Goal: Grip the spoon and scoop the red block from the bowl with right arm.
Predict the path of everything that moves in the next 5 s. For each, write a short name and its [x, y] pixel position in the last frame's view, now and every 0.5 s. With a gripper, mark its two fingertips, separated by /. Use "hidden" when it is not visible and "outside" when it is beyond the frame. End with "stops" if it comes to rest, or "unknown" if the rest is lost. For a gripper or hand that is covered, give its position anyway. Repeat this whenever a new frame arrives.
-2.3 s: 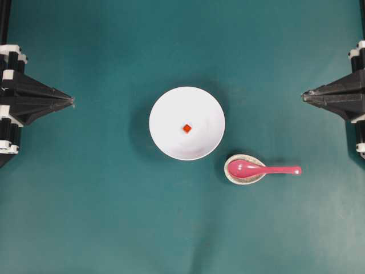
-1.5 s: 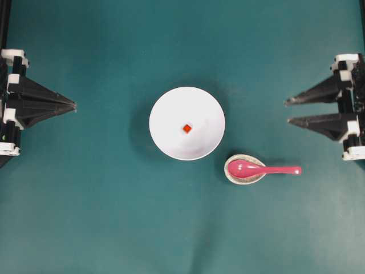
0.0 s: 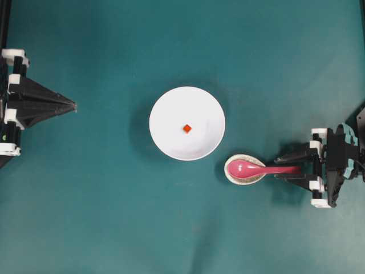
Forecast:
pink soup spoon: [262, 170] [262, 169] [261, 168] [261, 168] [262, 170] [262, 170] [262, 170] [262, 170] [261, 170] [251, 165] [229, 150]
robot's right gripper: [280, 184]/[281, 155] [280, 183]/[280, 156] [280, 180]/[280, 159] [280, 185]/[280, 161] [289, 179]/[287, 148] [292, 187]/[289, 156] [290, 186]/[288, 156] [290, 182]/[289, 157] [290, 179]/[289, 159] [283, 189]/[281, 167] [264, 164]/[263, 142]

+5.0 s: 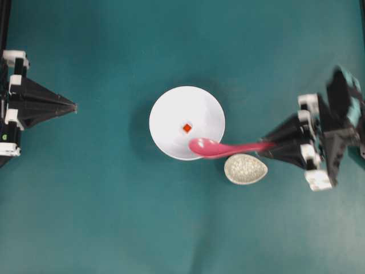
pink soup spoon: [228, 149] [207, 135] [212, 127] [206, 124] [189, 123] [194, 121] [208, 123] [205, 124] [195, 122] [185, 121] [184, 119]
small red block: [187, 128] [187, 128] [187, 128] [182, 126] hidden hidden [188, 127] [182, 126] [172, 124] [163, 122] [163, 120]
robot's right gripper: [263, 162]/[261, 140] [236, 136]/[236, 117] [228, 129]/[229, 109] [230, 132]/[231, 112] [205, 128]/[206, 108] [218, 126]/[220, 106] [233, 127]/[235, 106] [232, 129]/[234, 109] [216, 127]/[217, 107] [206, 126]/[207, 106] [202, 122]/[204, 102]

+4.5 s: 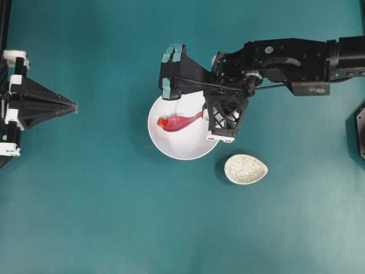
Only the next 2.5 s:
pink soup spoon: [185, 121] [184, 119] [193, 119] [198, 119] [196, 110] [201, 101]
small red block: [163, 122] [163, 120] [174, 119] [175, 118] [170, 109] [174, 100]
robot's right gripper: [206, 126]/[208, 106] [202, 122]/[204, 102] [216, 127]/[218, 107] [226, 131]/[227, 111] [219, 122]/[220, 100] [230, 110]/[230, 86]

